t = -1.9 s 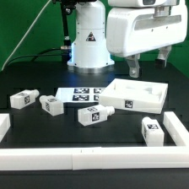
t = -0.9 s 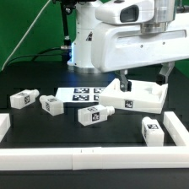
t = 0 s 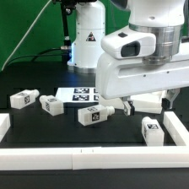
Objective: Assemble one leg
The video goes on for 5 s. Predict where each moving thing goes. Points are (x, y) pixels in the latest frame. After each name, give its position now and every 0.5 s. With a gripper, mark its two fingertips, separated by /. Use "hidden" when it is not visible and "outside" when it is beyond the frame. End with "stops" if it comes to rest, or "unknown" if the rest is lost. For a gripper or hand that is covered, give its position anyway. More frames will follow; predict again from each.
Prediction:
white table leg with markers: (153, 133) (153, 133) (152, 133) (147, 131) (132, 121) (118, 104) (106, 90) (92, 87) (78, 86) (80, 94) (81, 97)
gripper: (133, 113)/(163, 108) (131, 119)/(162, 115) (130, 131)/(161, 126) (134, 134)/(156, 131) (129, 126)/(142, 124) (104, 95)/(117, 93) (102, 94)/(115, 92) (78, 78)/(90, 77) (74, 82)/(85, 81) (74, 95)/(85, 94) (73, 97)/(88, 96)

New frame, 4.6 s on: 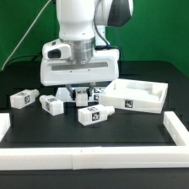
white table leg with markers: (95, 115) (95, 115) (95, 115) (95, 115) (95, 115) (95, 115) (94, 114) (86, 115) (57, 121) (51, 123) (51, 123)
gripper: (75, 96)/(85, 96) (73, 94)/(90, 93) (77, 77)/(104, 76) (81, 80)/(108, 79) (78, 99)/(105, 101) (75, 107)/(102, 109) (79, 111)/(104, 116) (85, 113)/(96, 115) (53, 120)/(65, 120) (43, 123)/(56, 123) (50, 106)/(77, 106)

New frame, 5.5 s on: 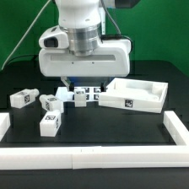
white square tabletop: (134, 96) (134, 96) (134, 96) (134, 96) (133, 90) (131, 77) (129, 70) (129, 78) (136, 83) (132, 102) (131, 105)
gripper: (74, 91)/(100, 91) (87, 77)/(112, 78) (96, 74)/(120, 76) (96, 90)/(118, 93) (102, 93)/(113, 94) (103, 84)/(105, 85) (96, 68)/(99, 68) (91, 78)/(93, 78) (97, 85)/(99, 85) (91, 101)/(93, 101) (90, 107)/(92, 107)

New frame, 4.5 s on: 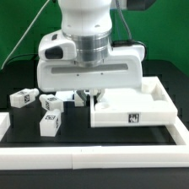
white square tabletop: (132, 102) (131, 105) (129, 123) (136, 133) (134, 134) (135, 134) stops
gripper: (91, 101)/(93, 101) (90, 107)/(92, 107) (87, 124)/(89, 124) (92, 134)/(95, 134) (90, 135)/(93, 136) (92, 137)/(95, 137) (91, 137)/(97, 137) (79, 101)/(108, 101) (78, 102)/(109, 103) (73, 88)/(101, 88) (73, 89)/(100, 89)

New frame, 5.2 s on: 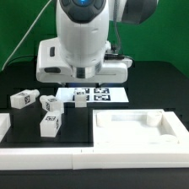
white table leg with markers: (80, 98) (80, 98) (80, 98) (81, 97) (82, 95) (91, 82) (95, 76) (112, 73) (121, 72) (133, 73) (146, 74)
gripper: (69, 86)/(95, 86) (68, 85)/(94, 85) (67, 90)/(92, 91) (68, 95)/(92, 97) (75, 96)/(86, 97) (87, 75)/(99, 75) (88, 77)/(100, 77) (112, 70)/(125, 70) (113, 71)/(127, 70) (133, 65)/(148, 65) (136, 69)/(152, 68)

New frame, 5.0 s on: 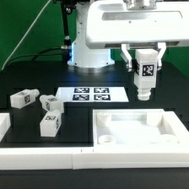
white table leg with markers: (146, 74) (151, 81) (160, 92) (166, 108) (169, 113) (170, 117) (172, 121) (172, 121) (173, 120) stops
gripper: (136, 69)/(152, 68) (151, 79)/(167, 79) (153, 88)/(169, 88) (158, 106)/(173, 105) (161, 109)/(176, 108) (160, 110)/(175, 110) (162, 116)/(177, 116) (163, 117)/(177, 116) (154, 118)/(185, 117) (153, 118)/(187, 116) (155, 115)/outside

